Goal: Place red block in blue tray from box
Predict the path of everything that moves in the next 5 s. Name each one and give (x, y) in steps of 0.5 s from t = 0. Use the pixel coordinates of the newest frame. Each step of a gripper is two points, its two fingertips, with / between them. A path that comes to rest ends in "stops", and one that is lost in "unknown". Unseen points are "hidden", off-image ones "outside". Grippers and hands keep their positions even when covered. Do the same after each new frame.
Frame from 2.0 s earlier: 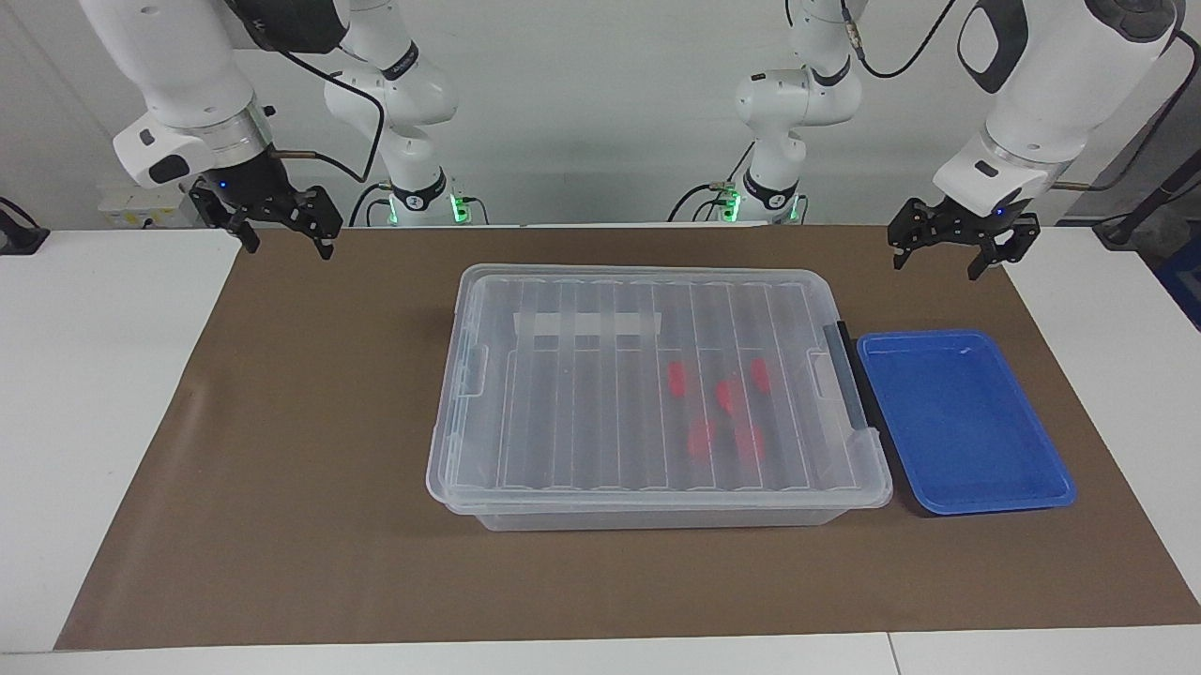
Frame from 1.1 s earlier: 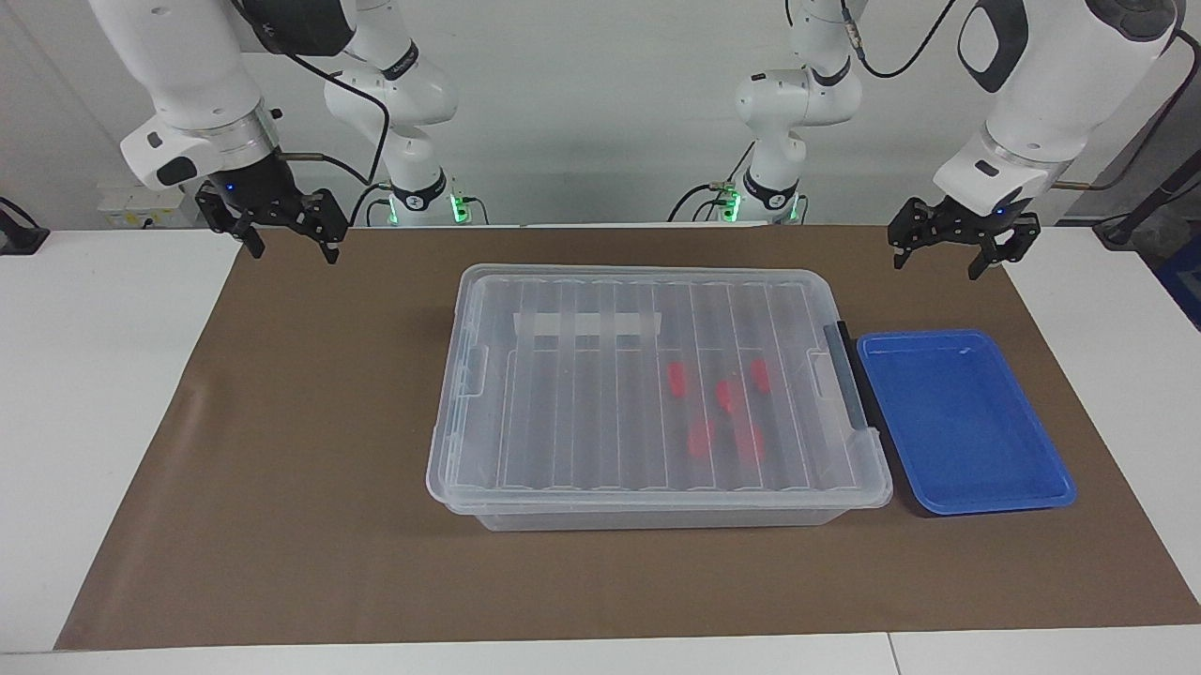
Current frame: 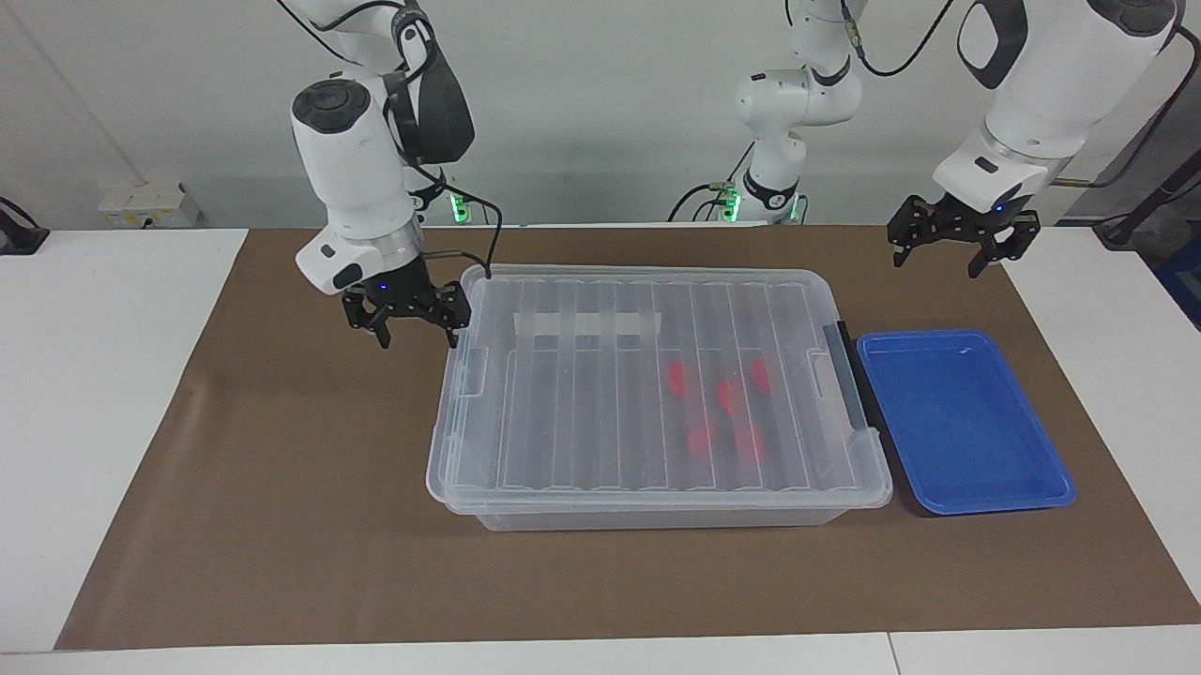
clear plastic lid: (651, 384) (651, 384) (648, 384) (600, 383) (553, 383) (518, 383) (471, 383) stops
robot's left gripper: (901, 261)/(970, 271) (878, 271)/(946, 272) (796, 266)/(860, 263) (792, 279)/(853, 275) (788, 318)/(848, 314) (779, 366)/(836, 362) (773, 403)/(830, 400) (759, 437)/(812, 433) (734, 434)/(782, 424) stops
robot's right gripper: (395, 352)/(456, 352) (402, 361)/(461, 361) (396, 360)/(455, 359) (347, 368)/(408, 362) (303, 370)/(365, 356) (260, 369)/(322, 346) (233, 368)/(295, 342) (231, 367)/(294, 342) (228, 319)/(296, 307) (270, 290)/(335, 296) (259, 254)/(326, 262)

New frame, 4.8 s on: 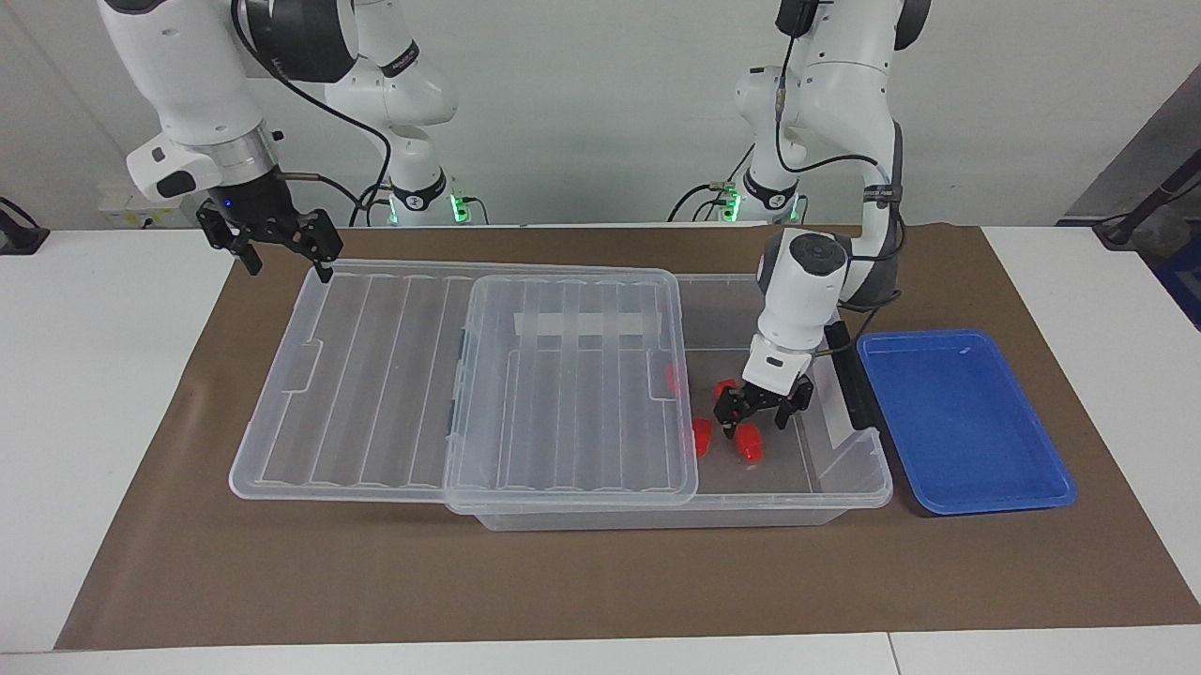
red block: (747, 443) (747, 443) (750, 443) (753, 442) (754, 441) (781, 414) (836, 384) (930, 375) (986, 382) (983, 394) (965, 401)
robot's left gripper: (730, 436)/(777, 427) (725, 441)/(772, 433) (726, 444)/(769, 437) (738, 447)/(755, 444) (741, 444)/(758, 441) (767, 416)/(786, 412) (831, 377)/(853, 373) (918, 373)/(940, 372) (987, 369)/(1010, 371) (962, 393)/(984, 394) (951, 400)/(972, 401)
robot's right gripper: (260, 272)/(326, 280) (260, 247)/(327, 254) (266, 249)/(334, 255) (266, 249)/(334, 255) (265, 248)/(333, 255) (264, 248)/(332, 255) (244, 269)/(308, 276) (229, 336)/(260, 339) (247, 380)/(247, 380) (257, 386)/(258, 386) (285, 389)/(286, 389)

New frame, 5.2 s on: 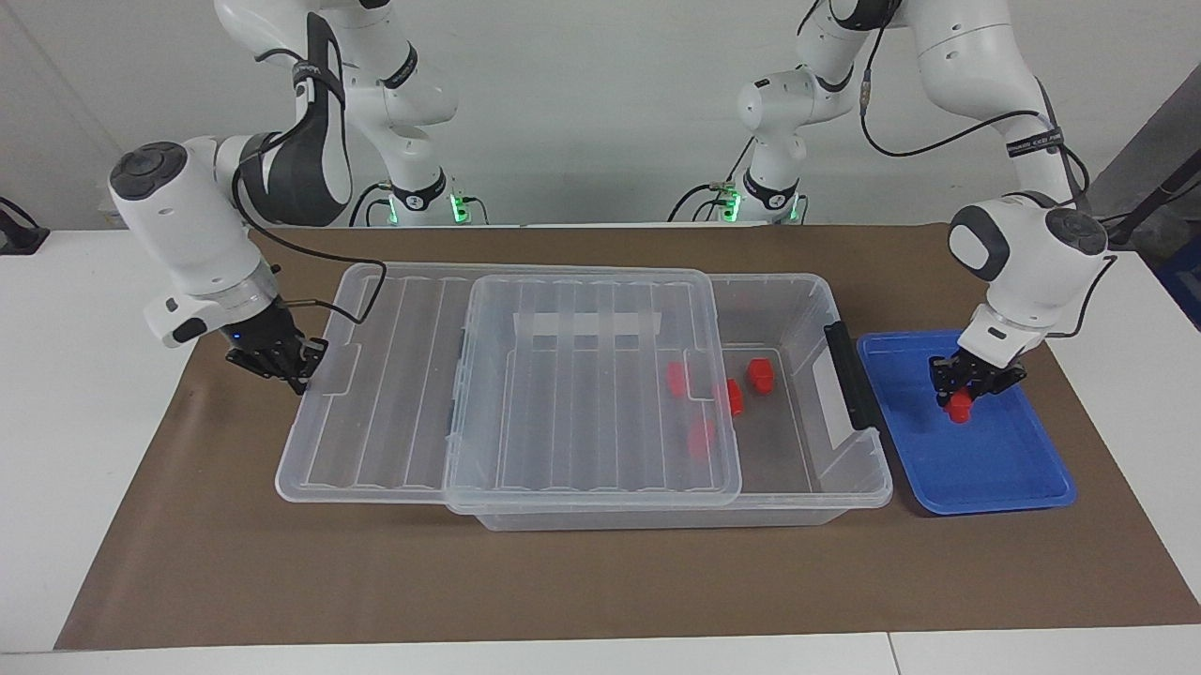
clear plastic lid: (512, 383) (575, 384) (607, 384) (642, 384) stops
robot's left gripper: (944, 405)/(964, 406) (944, 415)/(963, 415) (941, 420)/(960, 420) (934, 419)/(965, 420) (937, 416)/(967, 416) (961, 378)/(993, 379) (978, 299)/(1023, 303) (956, 274)/(1025, 282) (930, 283)/(997, 290) (919, 274)/(985, 282) (916, 266)/(982, 273)
robot's right gripper: (309, 389)/(310, 389) (367, 386)/(368, 386) (411, 380)/(412, 379) (434, 374)/(434, 374) (432, 372)/(432, 372) (384, 340)/(384, 340) (312, 302)/(352, 305) (263, 262)/(328, 270) (255, 245)/(321, 255) (265, 244)/(332, 252) (267, 244)/(336, 252)

